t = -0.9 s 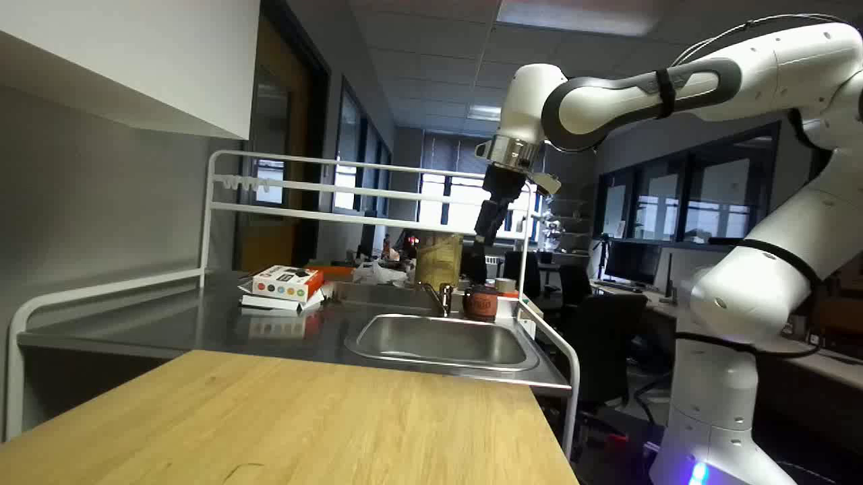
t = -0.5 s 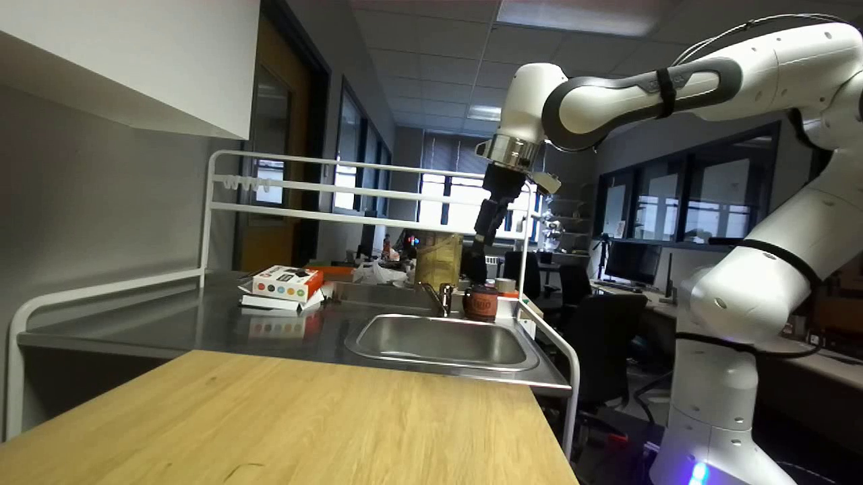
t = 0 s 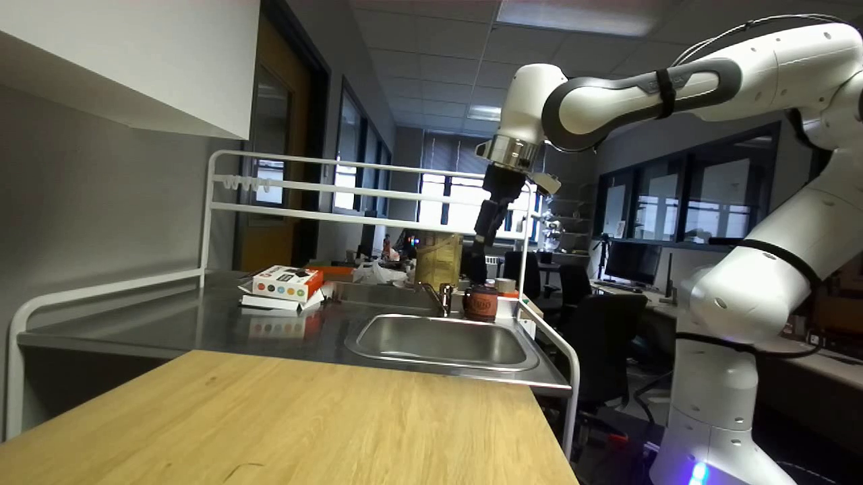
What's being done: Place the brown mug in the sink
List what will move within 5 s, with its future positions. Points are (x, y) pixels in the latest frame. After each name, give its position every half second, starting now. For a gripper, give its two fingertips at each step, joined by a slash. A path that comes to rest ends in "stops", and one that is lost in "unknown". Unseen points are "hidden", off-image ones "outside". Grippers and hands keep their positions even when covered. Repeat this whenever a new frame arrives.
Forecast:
gripper: (487, 243)/(477, 250) (486, 245)/(474, 251) (492, 240)/(476, 244) (493, 239)/(474, 241) (486, 253)/(466, 254) (478, 272)/(457, 271) (485, 289)/(465, 288) (479, 296)/(470, 295) stops

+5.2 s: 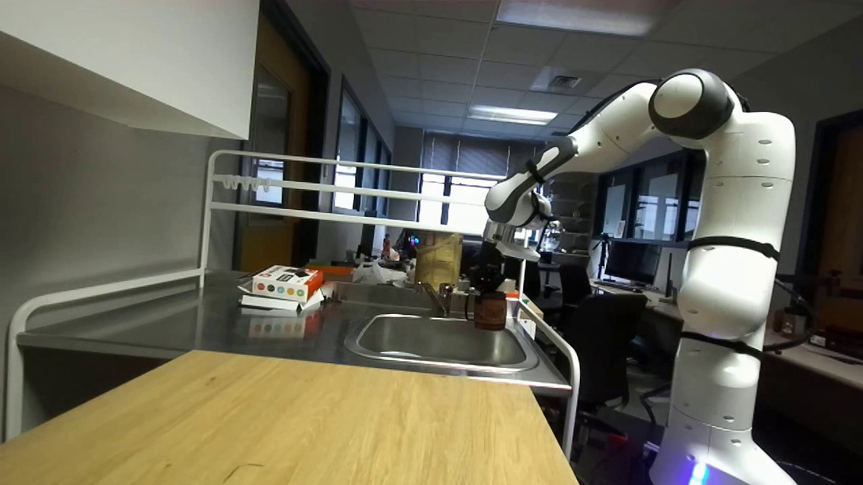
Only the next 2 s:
brown mug: (488, 311) (477, 336) (465, 361) (471, 370) (471, 370)
gripper: (481, 304)/(478, 303) (463, 327)/(461, 327) (458, 354)/(455, 355) (465, 363)/(458, 364) (471, 356)/(452, 358)

